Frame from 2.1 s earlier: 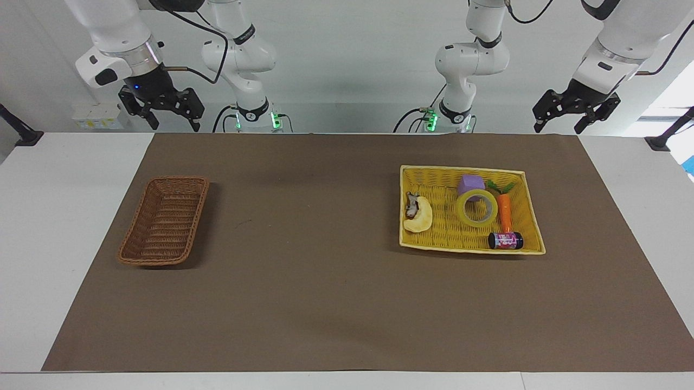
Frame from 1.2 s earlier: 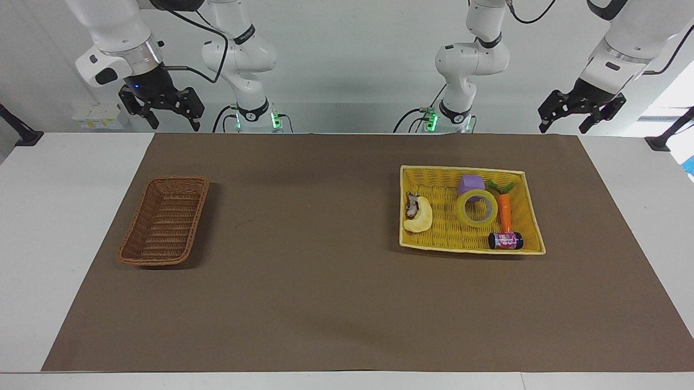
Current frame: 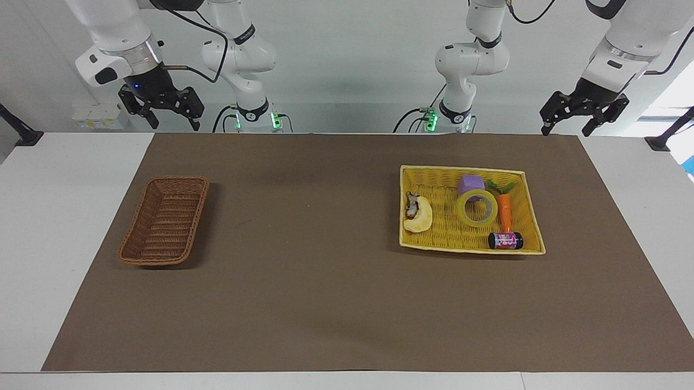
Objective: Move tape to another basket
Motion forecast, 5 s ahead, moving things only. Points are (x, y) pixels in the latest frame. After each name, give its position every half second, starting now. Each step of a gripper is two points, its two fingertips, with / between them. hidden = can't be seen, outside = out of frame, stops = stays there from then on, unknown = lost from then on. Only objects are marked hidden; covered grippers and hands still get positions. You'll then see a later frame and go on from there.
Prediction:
yellow tape roll: (476, 208) (476, 208) (476, 208) (476, 208) (476, 208) (475, 207) (471, 204) (480, 203) (494, 194) (509, 174) (516, 152)
robot's left gripper: (547, 133)/(585, 133) (541, 139)/(579, 140) (523, 164)/(559, 165) (499, 191)/(531, 188) (483, 194)/(512, 190) (470, 209)/(494, 201) (478, 206)/(485, 203) (487, 203)/(494, 201) (502, 198)/(509, 196) (518, 180)/(527, 180) (533, 155)/(543, 156)
robot's right gripper: (158, 126)/(196, 128) (158, 126)/(196, 128) (158, 126)/(196, 128) (158, 126)/(196, 128) (158, 125)/(196, 127) (157, 125)/(195, 128) (156, 125)/(195, 128) (156, 125)/(194, 128) (170, 129)/(207, 128) (198, 140)/(232, 134) (253, 148)/(283, 142)

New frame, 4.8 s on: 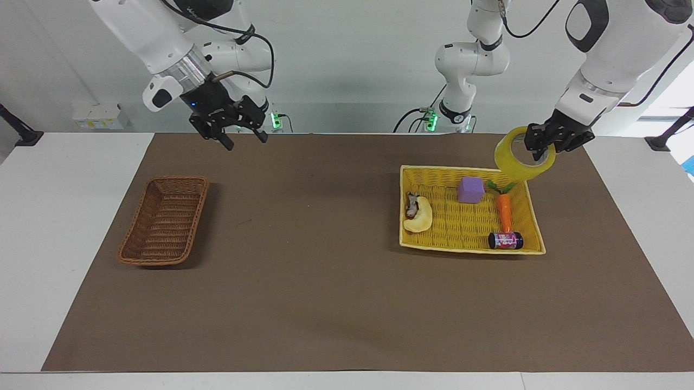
yellow tape roll: (525, 153) (497, 152) (433, 145) (394, 150) (369, 162) (355, 161) (347, 158) (338, 158) (299, 156) (209, 152) (175, 183)
robot's left gripper: (534, 160)/(544, 160) (511, 159)/(521, 161) (445, 155)/(454, 156) (404, 158)/(413, 161) (378, 173)/(387, 176) (366, 170)/(375, 173) (356, 165)/(368, 170) (354, 130)/(388, 146) (378, 124)/(413, 138) (438, 145)/(473, 154) (494, 145)/(530, 150)
robot's right gripper: (232, 147)/(264, 139) (291, 153)/(321, 149) (322, 161)/(348, 156) (334, 164)/(357, 156) (334, 167)/(358, 154) (335, 165)/(355, 154) (341, 162)/(344, 161) (337, 164)/(337, 164) (304, 162)/(304, 162) (202, 156)/(202, 156) (157, 187)/(157, 187)

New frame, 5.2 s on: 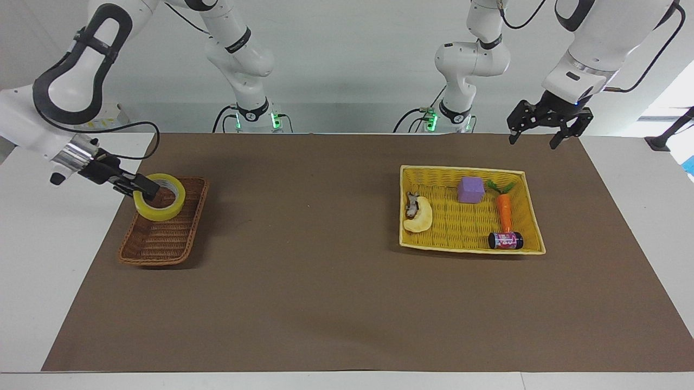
yellow tape roll: (159, 197) (165, 205) (168, 209) (169, 212) (166, 217) stops
robot's left gripper: (514, 142)/(552, 146) (529, 137)/(568, 140) (530, 136)/(569, 140) (533, 128)/(572, 133) (536, 119)/(576, 123) stops
robot's right gripper: (160, 201)/(160, 201) (164, 209)/(164, 209) (166, 212)/(166, 211) (162, 213)/(173, 210) (134, 220)/(157, 214) (124, 218)/(156, 218) (151, 184)/(186, 188) (132, 132)/(169, 137) (142, 123)/(178, 128) (146, 123)/(182, 127) (154, 119)/(191, 122)

